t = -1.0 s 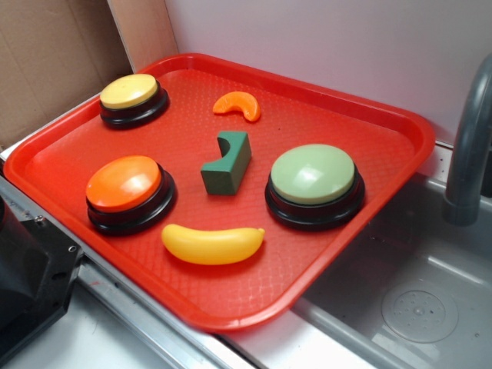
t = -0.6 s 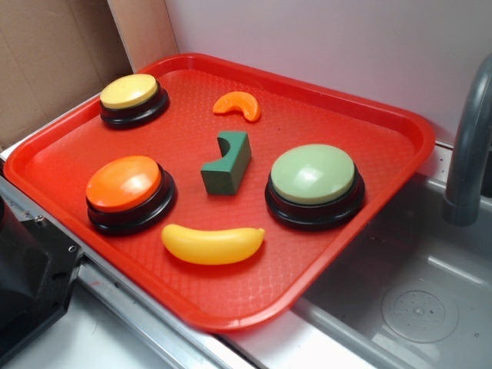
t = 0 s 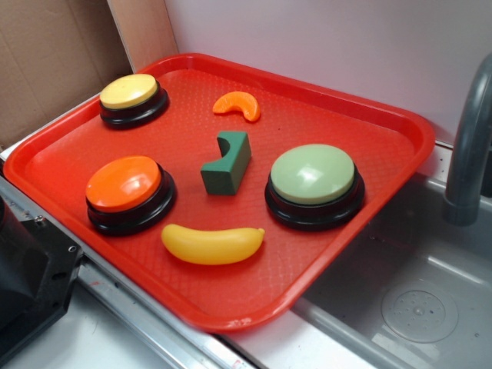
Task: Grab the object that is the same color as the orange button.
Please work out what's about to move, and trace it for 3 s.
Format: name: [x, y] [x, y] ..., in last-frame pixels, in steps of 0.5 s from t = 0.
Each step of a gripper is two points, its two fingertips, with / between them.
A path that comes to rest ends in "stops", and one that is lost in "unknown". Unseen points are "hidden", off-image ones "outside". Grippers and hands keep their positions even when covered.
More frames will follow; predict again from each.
orange toy fruit slice: [238, 105] [238, 105] [238, 105] [239, 104] [241, 103] [242, 94] [232, 48]
robot's right gripper: outside outside/[211, 34] [252, 74]/[231, 103] [250, 97]/[230, 124] [239, 103]/[228, 121] [236, 109]/[237, 124] [221, 57]/[237, 72]

